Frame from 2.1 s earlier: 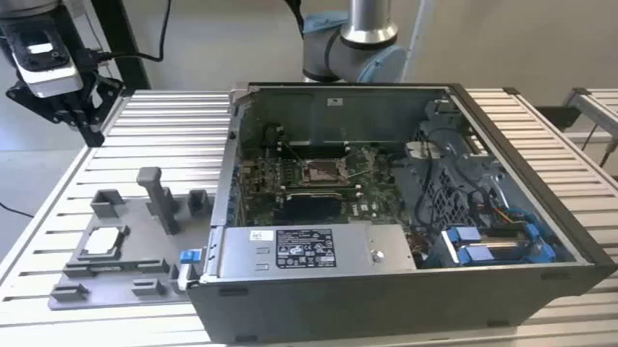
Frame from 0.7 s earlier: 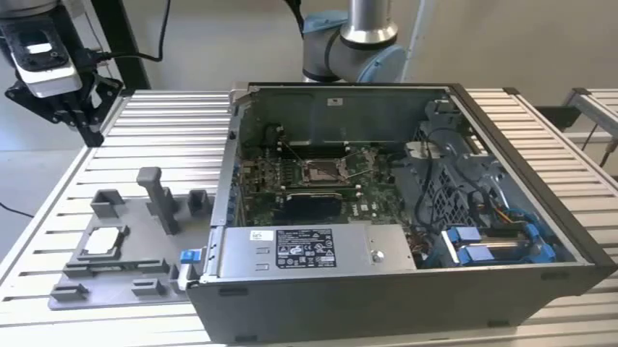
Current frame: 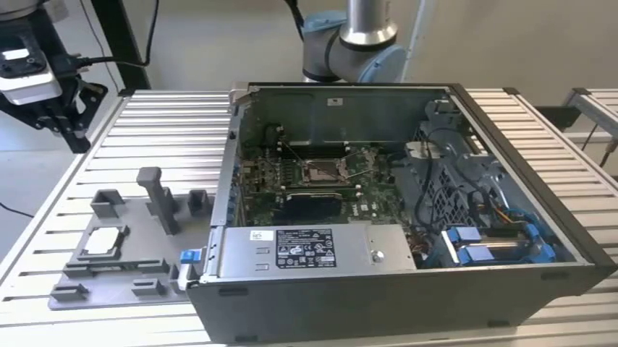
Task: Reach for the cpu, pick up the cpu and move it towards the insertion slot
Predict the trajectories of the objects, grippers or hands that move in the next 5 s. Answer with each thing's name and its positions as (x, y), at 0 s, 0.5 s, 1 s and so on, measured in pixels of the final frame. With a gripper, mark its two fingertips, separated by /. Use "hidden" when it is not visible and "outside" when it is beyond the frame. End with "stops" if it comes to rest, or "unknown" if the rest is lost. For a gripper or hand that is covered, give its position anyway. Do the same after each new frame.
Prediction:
gripper: (79, 143)/(79, 143) (69, 151)/(69, 151) (66, 155)/(66, 155) (63, 157)/(63, 157) (63, 157)/(63, 157) (93, 150)/(23, 149) (93, 150)/(23, 149) (93, 150)/(23, 149) (93, 150)/(23, 149) (90, 150)/(19, 150) (91, 154)/(22, 154)

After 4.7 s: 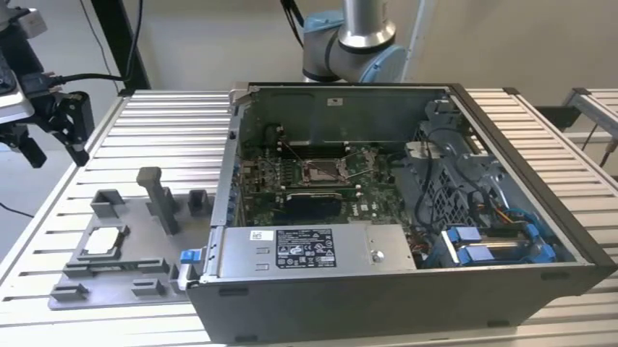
gripper: (90, 151)/(20, 151) (92, 156)/(23, 156) (95, 161)/(27, 161) (97, 166)/(30, 166) (99, 171)/(33, 171) (101, 175)/(36, 176) (103, 179)/(39, 180) (106, 184)/(43, 185) (107, 189)/(45, 190) (108, 194)/(46, 196) (109, 199)/(48, 201)

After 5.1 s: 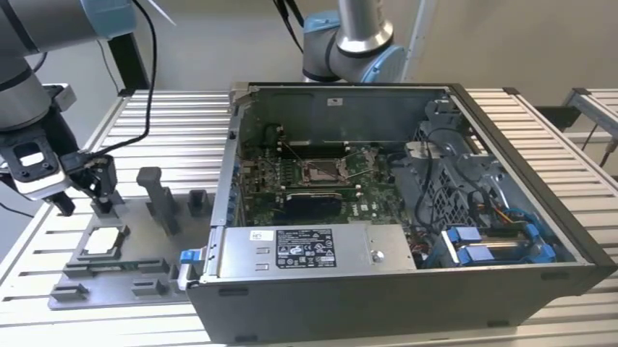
gripper: (110, 200)/(49, 202) (111, 204)/(51, 206) (112, 209)/(53, 211) (111, 213)/(51, 214) (114, 216)/(56, 218) (116, 221)/(57, 223) (117, 225)/(59, 227) (118, 227)/(61, 230) (120, 229)/(64, 232) stops

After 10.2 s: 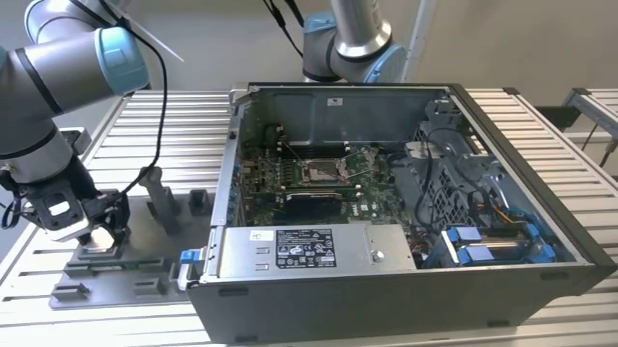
silver CPU chip: (102, 240) (102, 240) (103, 240) (103, 239) (99, 234) (95, 228) (90, 223) (85, 217) (78, 208) (70, 199) (62, 190)
gripper: (120, 229)/(64, 231) (120, 229)/(64, 231) (120, 229)/(64, 231) (95, 234)/(95, 234) (95, 234)/(95, 234) (91, 228)/(91, 228) (87, 223)/(87, 223) (82, 214)/(82, 214) (76, 205)/(76, 205) (70, 195)/(70, 195) (63, 185)/(63, 185)

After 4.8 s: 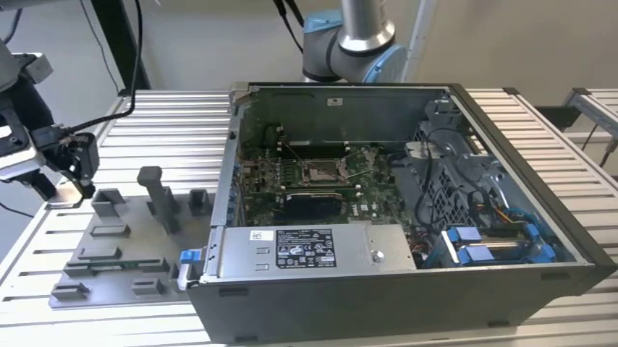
silver CPU chip: (66, 195) (57, 184) (47, 172) (38, 160) (36, 158) (34, 156) (33, 154) (36, 153) (40, 152) (43, 151) (45, 150)
gripper: (66, 189)/(66, 189) (59, 179)/(59, 179) (53, 169)/(53, 169) (45, 157)/(45, 157) (42, 152)/(42, 152) (42, 151)/(42, 151) (41, 150)/(41, 150) (39, 147)/(39, 147) (39, 147)/(39, 147) (46, 147)/(46, 147) (58, 147)/(58, 147)

